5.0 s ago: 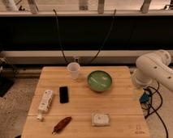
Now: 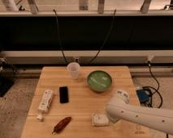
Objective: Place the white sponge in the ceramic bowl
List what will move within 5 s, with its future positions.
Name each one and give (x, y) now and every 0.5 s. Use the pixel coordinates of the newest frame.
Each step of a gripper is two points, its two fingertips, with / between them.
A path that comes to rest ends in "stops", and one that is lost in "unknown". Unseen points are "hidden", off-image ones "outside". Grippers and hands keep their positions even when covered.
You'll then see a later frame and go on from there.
robot's right gripper: (116, 129)/(104, 110) (116, 129)/(104, 110) (116, 129)/(104, 110) (116, 128)/(105, 112) (114, 127)/(106, 114) (112, 123)/(108, 117) (113, 124)/(108, 117) (113, 124)/(108, 116) stops

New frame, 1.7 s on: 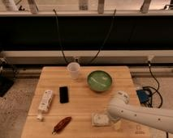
robot's right gripper: (116, 128)/(105, 112) (114, 125)/(107, 115) (113, 123)/(110, 118) (114, 126)/(107, 115) (113, 124)/(109, 117) (113, 122)/(109, 117) (114, 124)/(109, 116) (114, 123)/(110, 116) (114, 122)/(111, 116) (115, 121)/(112, 117) (115, 122)/(111, 116)

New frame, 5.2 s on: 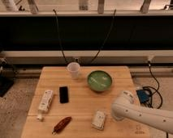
white sponge: (99, 120) (99, 120) (99, 120) (99, 120) (99, 120) (99, 120) (99, 121) (99, 120) (97, 108) (95, 94) (95, 83)
robot's right gripper: (115, 122)/(111, 116) (115, 123)/(111, 115) (115, 123)/(111, 115) (116, 125)/(104, 108) (109, 124)/(95, 107) (108, 126)/(92, 112) (105, 124)/(95, 116) (101, 120)/(99, 119) (99, 107)/(98, 107) (95, 94)/(94, 93) (96, 83)/(95, 82)

